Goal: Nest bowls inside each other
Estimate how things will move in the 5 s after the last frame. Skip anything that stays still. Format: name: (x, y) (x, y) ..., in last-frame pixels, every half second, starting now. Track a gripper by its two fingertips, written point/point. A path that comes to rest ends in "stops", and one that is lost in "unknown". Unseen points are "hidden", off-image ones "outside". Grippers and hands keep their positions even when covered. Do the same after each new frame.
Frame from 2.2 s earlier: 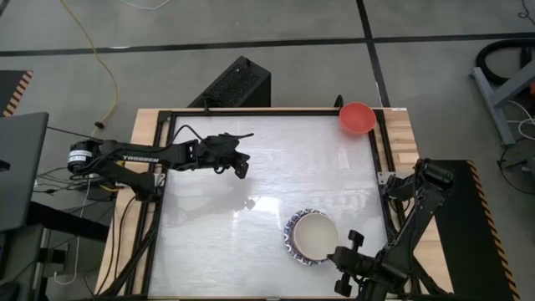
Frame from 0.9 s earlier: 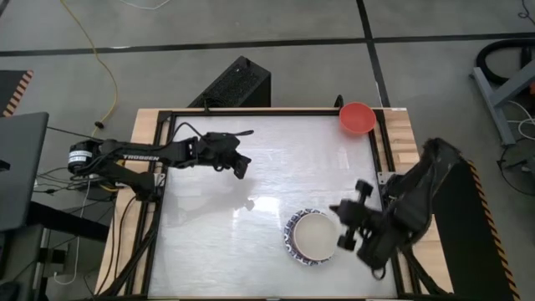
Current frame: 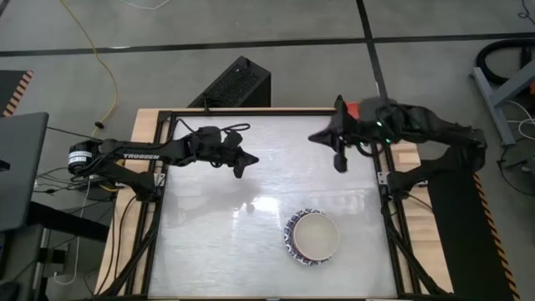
robot's left gripper: (259, 159)/(259, 159) (269, 138)/(269, 138) (267, 116)/(267, 116) (254, 114)/(254, 114) (251, 126)/(251, 127) (249, 144)/(253, 149) (250, 150)/(253, 155) (251, 156)/(255, 161) (251, 156)/(255, 161) (249, 157)/(253, 162) (247, 157)/(251, 162)
robot's right gripper: (310, 139)/(310, 138) (305, 102)/(306, 101) (333, 80)/(333, 80) (328, 91)/(328, 90) (330, 91)/(331, 90) (339, 103)/(344, 97) (341, 112)/(349, 105) (343, 121)/(351, 115) (342, 129)/(349, 123) (345, 130)/(347, 128) (342, 127)/(342, 127)

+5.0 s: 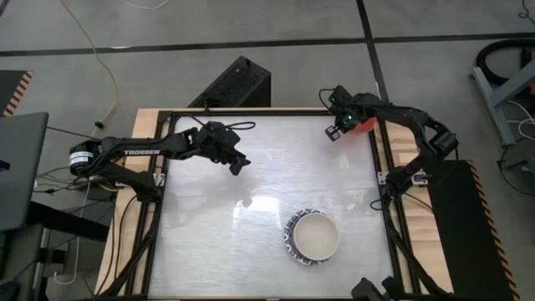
red bowl: (357, 116) (345, 100) (331, 118) (316, 137) (307, 152) (302, 166) (302, 178) (302, 186) (302, 197) (305, 210) (311, 217)
robot's right gripper: (342, 127)/(342, 127) (324, 110)/(324, 110) (306, 134)/(307, 133) (302, 158)/(302, 157) (298, 171)/(298, 171) (292, 186)/(292, 186) (292, 199)/(292, 198) (292, 207)/(292, 206) (294, 219)/(294, 219) (300, 233)/(300, 232) (308, 246)/(308, 245)

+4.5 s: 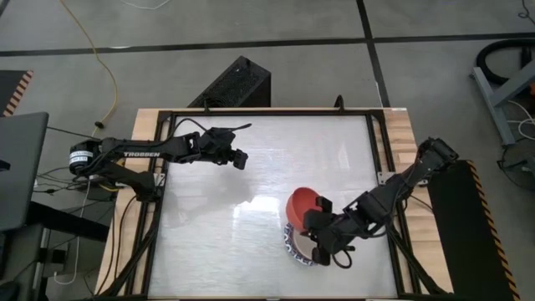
red bowl: (305, 210) (311, 217) (316, 220) (317, 222) (319, 225) (321, 226) (321, 227) (319, 229) (319, 228) (322, 226) (324, 224)
robot's right gripper: (300, 233)/(300, 232) (308, 246)/(308, 245) (315, 246)/(315, 245) (317, 245)/(317, 244) (322, 253)/(322, 252) (330, 253)/(330, 252) (331, 252)/(330, 252) (338, 246)/(337, 246) (329, 244)/(329, 244) (329, 245)/(329, 244) (324, 246)/(324, 245)

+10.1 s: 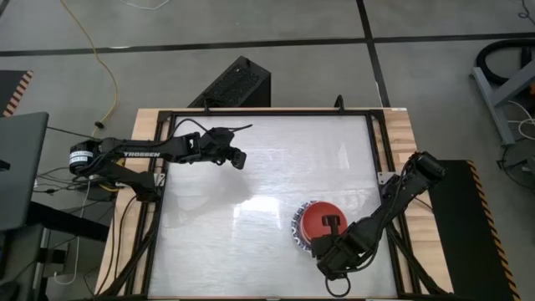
robot's left gripper: (239, 150)/(246, 153) (239, 150)/(246, 153) (239, 150)/(246, 153) (239, 150)/(246, 153) (239, 150)/(246, 153) (239, 150)/(246, 153) (239, 150)/(246, 154) (239, 153)/(246, 156) (239, 153)/(245, 157) (247, 157)/(252, 160) (262, 153)/(264, 156)
robot's right gripper: (324, 248)/(323, 247) (323, 245)/(323, 238) (326, 243)/(325, 231) (325, 243)/(324, 231) (325, 247)/(324, 231) (326, 248)/(325, 235) (325, 244)/(325, 243) (317, 246)/(317, 246) (317, 246)/(317, 246) (310, 238)/(310, 238) (320, 213)/(320, 213)

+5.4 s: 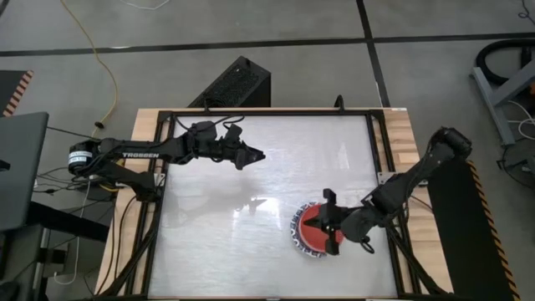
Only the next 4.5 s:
robot's left gripper: (263, 153)/(265, 156) (263, 151)/(265, 154) (263, 150)/(265, 153) (262, 151)/(265, 154) (265, 150)/(266, 153) (260, 131)/(260, 138) (213, 104)/(218, 111) (205, 119)/(208, 127) (219, 131)/(222, 139) (223, 133)/(226, 142)
robot's right gripper: (305, 223)/(305, 223) (298, 230)/(298, 230) (300, 226)/(300, 226) (300, 228)/(300, 228) (301, 222)/(301, 221) (326, 185)/(326, 184) (357, 150)/(357, 149) (363, 150)/(363, 149) (350, 158)/(350, 157) (332, 145)/(332, 145)

